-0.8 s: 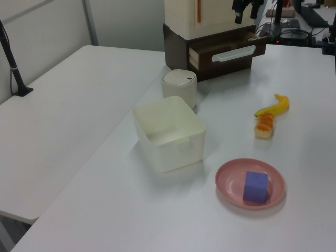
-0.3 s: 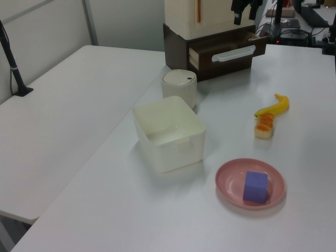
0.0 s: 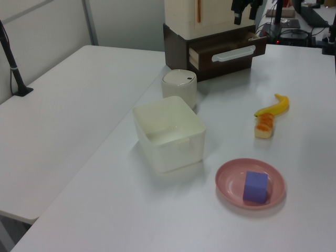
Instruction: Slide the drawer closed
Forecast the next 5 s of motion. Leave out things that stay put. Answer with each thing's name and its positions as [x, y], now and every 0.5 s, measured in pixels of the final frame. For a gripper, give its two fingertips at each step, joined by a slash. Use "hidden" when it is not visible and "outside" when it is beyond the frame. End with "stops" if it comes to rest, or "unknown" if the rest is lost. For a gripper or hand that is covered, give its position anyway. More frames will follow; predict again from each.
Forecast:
dark brown drawer with white handle: [220, 47] [220, 47] [220, 47] [220, 47] [220, 47] [220, 47] [220, 47] [220, 46] [217, 44] [214, 42] [211, 39]
gripper: [252, 20]/[238, 25] [255, 17]/[241, 22] [261, 16]/[248, 24] [263, 16]/[251, 23] [255, 29]/[255, 29] [240, 43]/[240, 43] [243, 57]/[243, 57] [246, 63]/[246, 63] [245, 60]/[245, 60] [242, 58]/[242, 58] [240, 52]/[240, 52]

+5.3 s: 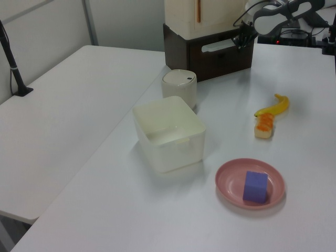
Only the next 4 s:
gripper: [240, 51]/[240, 51] [240, 50]/[240, 50] [240, 45]/[240, 45] [248, 42]/[248, 42] [253, 30]/[253, 30] [252, 30]/[252, 30] [252, 30]/[252, 30] [251, 29]/[250, 30] [255, 25]/[246, 31]

